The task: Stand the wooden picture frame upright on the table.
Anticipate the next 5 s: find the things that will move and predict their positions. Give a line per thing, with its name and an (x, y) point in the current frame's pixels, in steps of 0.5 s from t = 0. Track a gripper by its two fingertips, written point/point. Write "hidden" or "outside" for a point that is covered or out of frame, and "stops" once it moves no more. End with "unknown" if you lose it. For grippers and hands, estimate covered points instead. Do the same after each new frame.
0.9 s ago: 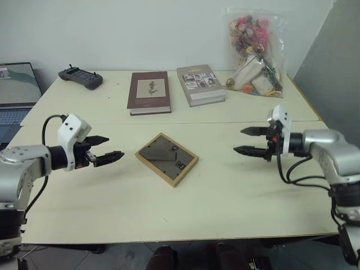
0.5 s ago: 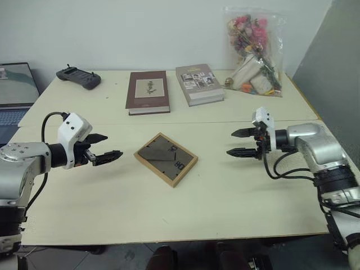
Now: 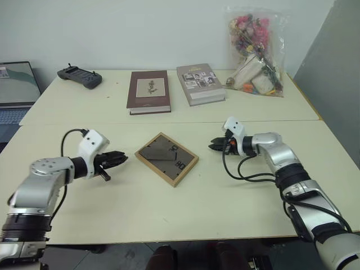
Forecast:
wooden picture frame: (166, 159) (169, 159) (177, 159) (177, 165) (181, 167) (189, 169) (191, 170) (191, 170) (186, 159) (184, 139) (183, 121)
left gripper: (128, 157)/(125, 153) (148, 165)/(146, 163) (166, 175)/(165, 172) (165, 184)/(163, 182) (161, 169)/(159, 167) (170, 172)/(168, 170) (160, 169)/(157, 170) (168, 183)/(164, 188) (176, 176)/(172, 181) (180, 158)/(176, 163) (183, 143)/(179, 148)
right gripper: (208, 146)/(210, 141) (192, 148)/(194, 146) (200, 157)/(202, 155) (205, 166)/(207, 165) (201, 164)/(202, 162) (208, 164)/(209, 162) (209, 163)/(211, 162) (207, 163)/(209, 162) (203, 154)/(205, 151) (202, 136)/(204, 130) (197, 120)/(201, 112)

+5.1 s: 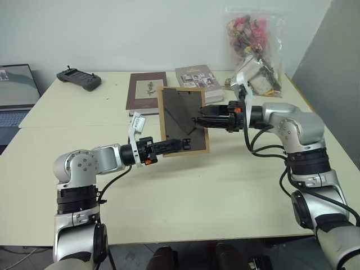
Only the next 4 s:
wooden picture frame: (183, 121) (183, 121) (181, 127) (181, 136) (186, 141) (190, 139) (195, 131) (201, 124) (206, 118)
left gripper: (184, 143)/(179, 148) (183, 144)/(179, 148) (181, 148)/(176, 153) (178, 155)/(174, 159) (183, 160)/(179, 164) (178, 149)/(174, 153) (168, 133)/(162, 134) (171, 142)/(158, 136) (173, 150)/(154, 137)
right gripper: (192, 119)/(198, 110) (178, 126)/(187, 106) (207, 131)/(210, 110) (222, 130)/(227, 111) (205, 124)/(209, 124) (204, 121)/(205, 129) (211, 124)/(211, 132) (213, 136)/(216, 136) (214, 148)/(222, 140)

